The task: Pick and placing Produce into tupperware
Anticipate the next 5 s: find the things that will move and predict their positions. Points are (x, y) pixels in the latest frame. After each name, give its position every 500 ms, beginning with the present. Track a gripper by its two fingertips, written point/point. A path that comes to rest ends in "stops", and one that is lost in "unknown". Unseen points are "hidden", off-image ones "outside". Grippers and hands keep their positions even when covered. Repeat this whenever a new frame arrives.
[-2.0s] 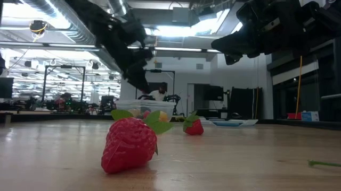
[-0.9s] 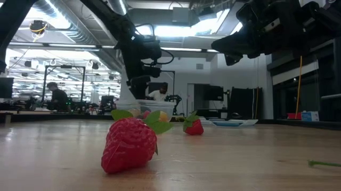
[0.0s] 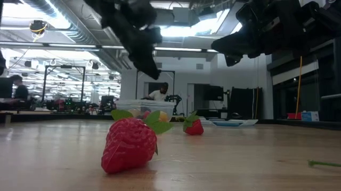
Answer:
red toy strawberry: (193, 126) (193, 126) (193, 126) (193, 126) (193, 126) (193, 126) (193, 126) (193, 126) (195, 118) (199, 97) (204, 71)
robot's left gripper: (158, 80)/(158, 77) (141, 60)/(140, 54) (133, 55)/(129, 48) (126, 53)/(118, 45) (125, 54)/(118, 45) (124, 57)/(116, 49) stops
robot's right gripper: (213, 45)/(212, 47) (214, 32)/(203, 47) (209, 40)/(196, 52) (205, 94)/(194, 96) (202, 106)/(193, 106) (198, 126)/(189, 123) (195, 137)/(186, 131) (195, 138)/(190, 135) (194, 135)/(191, 134) (199, 106)/(195, 107) (202, 76)/(198, 79)

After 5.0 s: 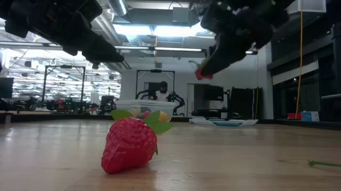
red toy strawberry: (204, 71) (220, 53) (235, 36) (248, 33) (242, 43) (212, 57) (181, 70) (160, 78) (155, 93) (153, 102) (153, 107)
robot's left gripper: (123, 59)/(116, 52) (124, 60)/(116, 53) (125, 61)/(119, 55) (127, 58)/(121, 51) (127, 58)/(121, 51) (125, 61)/(119, 54) (125, 62)/(119, 56) (122, 66)/(116, 61) stops
robot's right gripper: (202, 76)/(198, 79) (217, 50)/(214, 55) (230, 33)/(226, 38) (249, 25)/(240, 31) (239, 39)/(234, 44) (206, 67)/(205, 69) (173, 76)/(174, 77) (155, 79)/(156, 80) (148, 94)/(149, 95) (152, 103)/(153, 104) (152, 103)/(154, 105)

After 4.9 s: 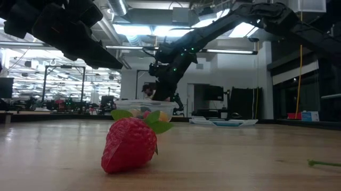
red toy strawberry: (155, 106) (149, 111) stops
robot's left gripper: (122, 67)/(116, 62) (122, 67)/(116, 62) (122, 67)/(116, 62) (122, 68)/(114, 64) (123, 65)/(117, 60) (127, 58)/(121, 51) (128, 58)/(123, 51) (128, 58)/(123, 51) (127, 59)/(122, 52) (125, 63)/(120, 57) (124, 66)/(119, 60)
robot's right gripper: (152, 103)/(154, 105) (153, 104)/(155, 105) (161, 84)/(161, 84) (165, 66)/(165, 66) (197, 21)/(197, 22) (246, 16)/(245, 17) (258, 16)/(256, 18) (264, 31)/(264, 31) (310, 39)/(309, 40) outside outside

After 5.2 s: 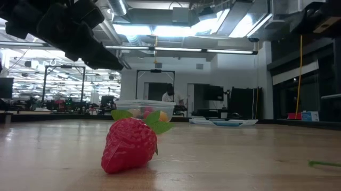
red cherry with green stem: (337, 164) (337, 164) (337, 164) (337, 164) (337, 164) (337, 164) (337, 164) (337, 164) (334, 164) (318, 139) (286, 78)
robot's left gripper: (123, 68)/(118, 62) (123, 68)/(117, 62) (123, 68)/(117, 62) (121, 72)/(115, 67) stops

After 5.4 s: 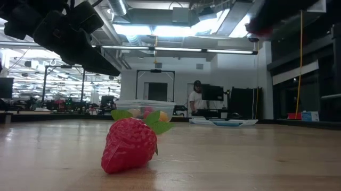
red cherry with green stem: (261, 30) (238, 16) (210, 6) (182, 9) (165, 28) (155, 47) (159, 70) (149, 84) (145, 97) (142, 106) (142, 108)
robot's left gripper: (119, 74)/(113, 70) (119, 74)/(113, 70) (119, 75)/(113, 70) (118, 76)/(113, 71) (116, 79)/(110, 75) (113, 85)/(107, 83) (113, 85)/(106, 84) (116, 86)/(111, 86) (115, 89)/(110, 89) (114, 90)/(109, 90) (113, 91)/(108, 91)
robot's right gripper: (256, 37)/(255, 38) (231, 11)/(231, 12) (215, 17)/(216, 18) (174, 6)/(174, 8) (155, 28)/(155, 29) (149, 46)/(150, 47) (158, 67)/(158, 68) (145, 84)/(145, 84) (140, 99)/(140, 99) (140, 103)/(140, 103) (139, 102)/(140, 103)

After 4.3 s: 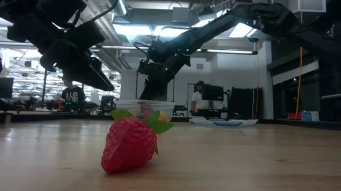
robot's left gripper: (114, 90)/(109, 90) (114, 90)/(109, 90) (112, 92)/(107, 92) (110, 94)/(105, 95) (110, 94)/(105, 95) (110, 94)/(105, 94) (111, 93)/(106, 94) (111, 93)/(106, 94) (111, 93)/(106, 94) (111, 93)/(106, 94) (120, 82)/(118, 79)
robot's right gripper: (139, 103)/(139, 103) (139, 103)/(140, 104) (138, 102)/(139, 103) (137, 101)/(139, 103) (133, 69)/(136, 74) (128, 58)/(131, 63) (127, 57)/(129, 62) (126, 57)/(129, 62) (119, 50)/(121, 54) (120, 25)/(120, 33) (117, 12)/(119, 20)

